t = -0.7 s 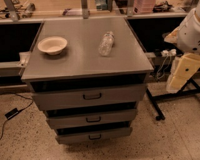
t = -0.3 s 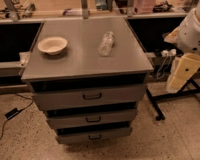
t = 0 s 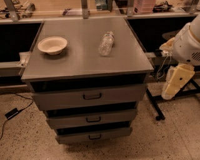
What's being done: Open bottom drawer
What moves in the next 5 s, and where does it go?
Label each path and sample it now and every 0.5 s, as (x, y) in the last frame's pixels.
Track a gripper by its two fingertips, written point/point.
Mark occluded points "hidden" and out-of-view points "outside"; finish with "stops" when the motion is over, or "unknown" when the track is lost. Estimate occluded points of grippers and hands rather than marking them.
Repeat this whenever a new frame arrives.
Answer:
robot gripper with cream fingers: (160, 48)/(165, 98) (143, 81)/(149, 127) (136, 93)/(142, 137) (132, 100)/(138, 143) (122, 112)/(126, 152) (121, 113)/(126, 151) (121, 114)/(125, 151) (120, 116)/(125, 152) (119, 119)/(123, 153) (119, 121)/(120, 154) (118, 125)/(119, 157)

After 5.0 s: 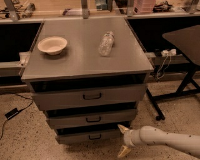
robot gripper with cream fingers: (118, 125)/(119, 157) (117, 126)/(118, 157) (116, 127)/(117, 157) (115, 127)/(117, 157) (113, 128)/(117, 157) (112, 128)/(116, 154) (111, 128)/(116, 151) (110, 128)/(115, 150) (110, 129)/(117, 152) (110, 128)/(118, 154) (109, 127)/(114, 150)

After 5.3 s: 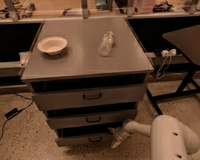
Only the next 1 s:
grey drawer with black handle: (94, 136) (94, 139) (94, 144)
robot gripper with cream fingers: (108, 128)/(112, 148) (109, 135)/(111, 149) (110, 144)/(113, 158)

